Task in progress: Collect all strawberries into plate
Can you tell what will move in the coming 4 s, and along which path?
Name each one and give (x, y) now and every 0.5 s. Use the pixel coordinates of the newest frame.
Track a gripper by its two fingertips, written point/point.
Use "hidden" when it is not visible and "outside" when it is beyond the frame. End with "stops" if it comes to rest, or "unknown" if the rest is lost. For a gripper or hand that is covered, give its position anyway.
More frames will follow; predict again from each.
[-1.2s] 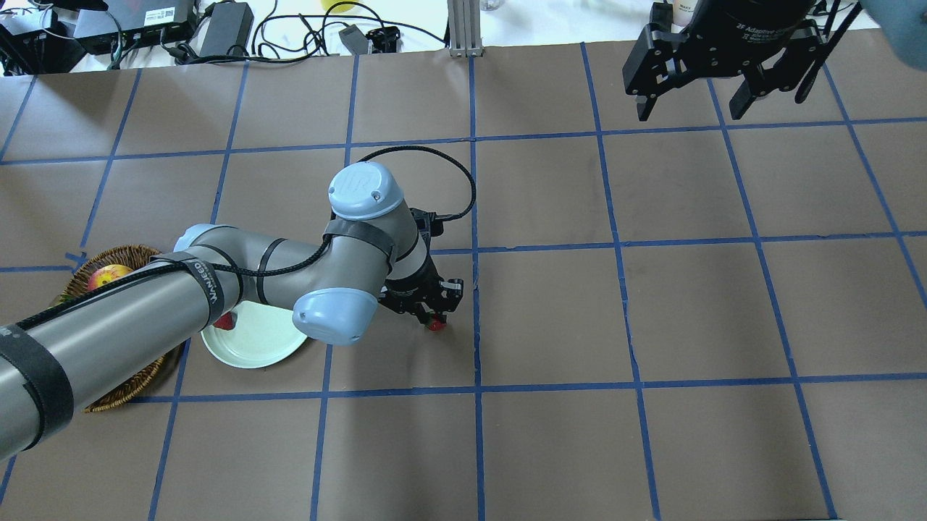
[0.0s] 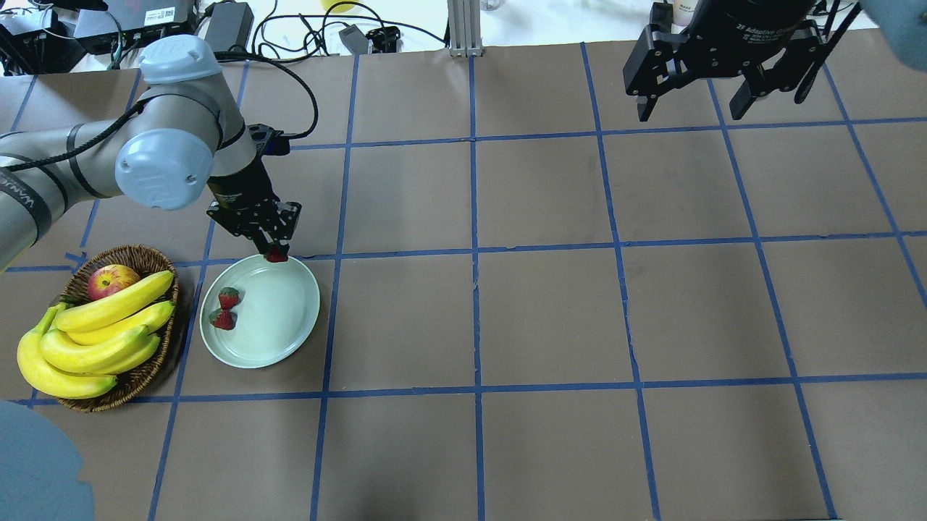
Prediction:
red strawberry: (275, 253) (267, 276) (267, 293) (268, 288) stops
robot's left gripper: (269, 251)/(286, 252) (243, 268)/(260, 269) (222, 265)/(263, 266) (182, 229)/(241, 226) (158, 195)/(224, 190) (167, 182)/(235, 172) (160, 171)/(231, 160) (166, 175)/(240, 162) (176, 175)/(252, 160)

